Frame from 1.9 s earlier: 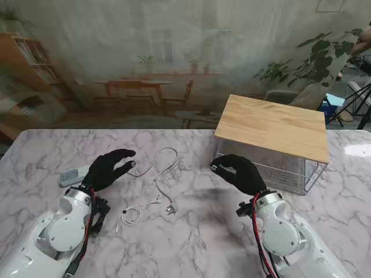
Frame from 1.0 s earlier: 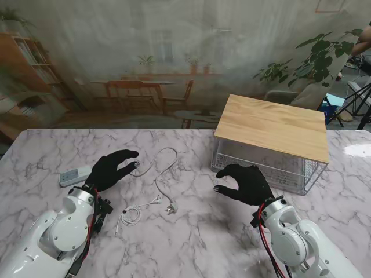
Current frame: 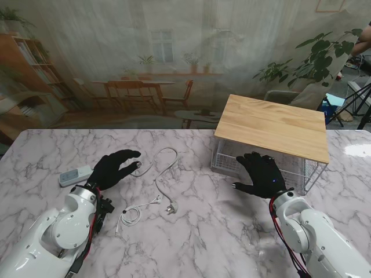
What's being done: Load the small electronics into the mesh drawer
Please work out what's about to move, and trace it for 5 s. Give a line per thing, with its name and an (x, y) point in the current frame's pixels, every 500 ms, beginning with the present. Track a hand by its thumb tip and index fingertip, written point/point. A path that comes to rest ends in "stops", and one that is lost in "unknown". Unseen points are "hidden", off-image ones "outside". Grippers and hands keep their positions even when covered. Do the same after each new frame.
white wire mesh drawer: (265, 160) (265, 160) (264, 163) (263, 170) (262, 179) (261, 183) stops
left hand: (140, 164)/(140, 154) (140, 165)/(140, 155) (141, 165)/(141, 155) (141, 165)/(141, 155) (142, 165)/(142, 156) (143, 166)/(143, 156) (143, 167)/(144, 157) (143, 166)/(143, 156) (141, 166)/(143, 156) (114, 157)/(113, 143) (91, 168)/(88, 149)
right hand: (234, 185)/(237, 159) (236, 175)/(242, 157) (239, 170)/(240, 161) (237, 180)/(236, 172) (232, 190)/(231, 182) (230, 197)/(228, 187) (231, 203)/(227, 185) (233, 182)/(234, 158) (243, 181)/(247, 155) (242, 185)/(247, 159) (242, 185)/(245, 160)

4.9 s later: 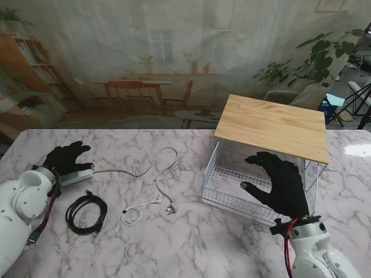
white power strip with cord: (76, 176) (76, 176) (76, 176) (76, 176) (77, 173) (80, 164) (94, 135) (138, 120) (173, 121) (183, 125) (183, 126)
left hand: (93, 166)/(90, 148) (83, 174)/(81, 155) (77, 183)/(75, 162) (75, 186)/(73, 168) (76, 184)/(72, 166) (79, 175)/(75, 157) (91, 146)/(90, 127) (133, 131)/(135, 110) (166, 132)/(170, 111) (176, 137)/(182, 114) (177, 138)/(183, 115)
right hand: (242, 185)/(245, 160) (241, 184)/(245, 159) (241, 184)/(245, 159) (240, 184)/(244, 159) (240, 183)/(244, 158) (238, 183)/(241, 158) (225, 177)/(223, 153) (198, 153)/(194, 123) (186, 147)/(184, 110) (184, 146)/(186, 111) (184, 145)/(187, 114)

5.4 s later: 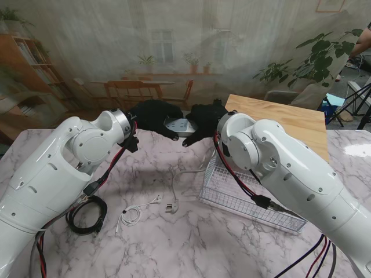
white power strip with cord: (183, 127) (182, 123) (181, 118) (178, 111) (175, 108) (176, 107) (182, 108) (183, 114) (186, 112) (186, 111) (183, 111)
coiled white earphones: (134, 213) (134, 213) (134, 213) (134, 213) (134, 213) (132, 214) (126, 217) (118, 221) (121, 221) stops
left hand: (177, 138)/(183, 115) (162, 138)/(168, 120) (147, 137)/(153, 124) (179, 162)/(189, 140) (197, 164)/(205, 142) (191, 164)/(192, 145) (173, 160)/(172, 151) (168, 148)/(168, 140) (173, 150)/(174, 145) (178, 163)/(184, 147) (189, 172)/(194, 163)
right hand: (184, 144)/(187, 116) (184, 140)/(188, 112) (184, 135)/(189, 108) (179, 129)/(186, 102) (176, 127)/(184, 99) (177, 126)/(185, 98) (183, 126)/(191, 100) (184, 131)/(192, 105) (186, 130)/(195, 104) (186, 129)/(195, 103) (183, 129)/(192, 103)

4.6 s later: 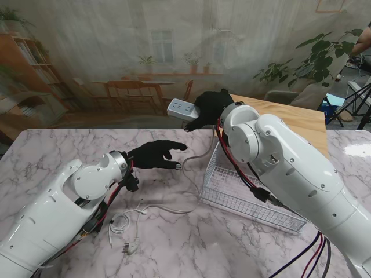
white power strip with cord: (186, 111) (182, 111) (183, 112) (185, 113) (186, 115) (184, 120) (183, 125) (174, 136) (166, 141) (161, 143) (162, 138)
coiled white earphones: (123, 221) (123, 221) (121, 222) (119, 223) (118, 223) (117, 222) (116, 220) (121, 212) (130, 193) (138, 185) (141, 185)
left hand: (180, 166)/(186, 148) (192, 174)/(196, 168) (184, 169)/(188, 164) (175, 163)/(180, 160) (169, 157)/(173, 156) (165, 148)/(169, 146) (162, 139)/(166, 137) (164, 123)/(169, 119) (169, 113)/(174, 109) (174, 118)/(179, 115) (174, 126)/(181, 121)
right hand: (185, 129)/(195, 103) (182, 129)/(191, 103) (184, 129)/(192, 103) (185, 130)/(194, 104) (186, 132)/(194, 106) (184, 136)/(193, 111) (183, 141)/(191, 115) (175, 153)/(182, 126) (168, 158)/(174, 131) (163, 162)/(171, 133) (162, 157)/(173, 128)

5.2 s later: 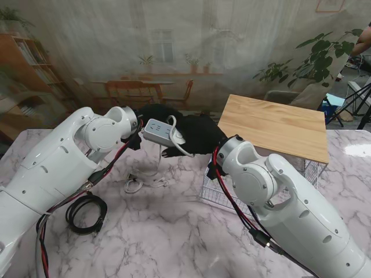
white power strip with cord: (163, 134) (164, 129) (164, 127) (164, 125) (167, 113) (168, 104) (171, 102) (174, 102) (178, 103) (178, 107) (175, 114)
coiled white earphones: (141, 185) (141, 185) (141, 185) (141, 185) (141, 185) (151, 184) (153, 184) (153, 184) (154, 187) (156, 193) (160, 203)
left hand: (174, 128)/(181, 122) (170, 134)/(178, 124) (161, 140)/(168, 126) (155, 136)/(163, 125) (165, 134)/(171, 126) (166, 132)/(170, 127) (165, 134)/(168, 131) (168, 150)/(172, 149) (175, 171)/(179, 169) (174, 176)/(179, 173) (171, 162)/(177, 159)
right hand: (163, 154)/(174, 125) (163, 150)/(175, 120) (163, 148)/(176, 118) (162, 145)/(175, 117) (164, 134)/(178, 107) (164, 124)/(180, 100) (167, 122)/(183, 99) (169, 120)/(186, 99) (173, 120)/(190, 99) (174, 123)/(190, 102) (172, 130)/(186, 108)

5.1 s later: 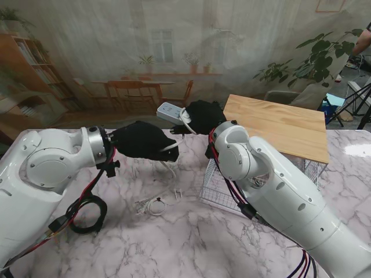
white power strip with cord: (174, 115) (169, 123) (161, 134) (152, 144) (149, 149) (149, 149) (155, 140) (158, 136) (163, 130) (168, 132) (171, 135)
left hand: (171, 160)/(176, 157) (171, 135)/(176, 129) (169, 118)/(174, 113) (168, 117)/(174, 111) (169, 125)/(176, 119) (169, 135)/(176, 129) (167, 140)/(174, 134) (165, 144)/(172, 138) (157, 143)/(165, 134) (152, 138)/(159, 130) (150, 134)/(155, 126)
right hand: (172, 131)/(185, 109) (167, 138)/(180, 115) (160, 149)/(172, 124) (152, 160)/(163, 134) (149, 167)/(161, 139) (148, 167)/(162, 138) (153, 159)/(167, 131) (154, 154)/(170, 129) (158, 148)/(176, 126) (163, 150)/(180, 127) (168, 153)/(183, 129)

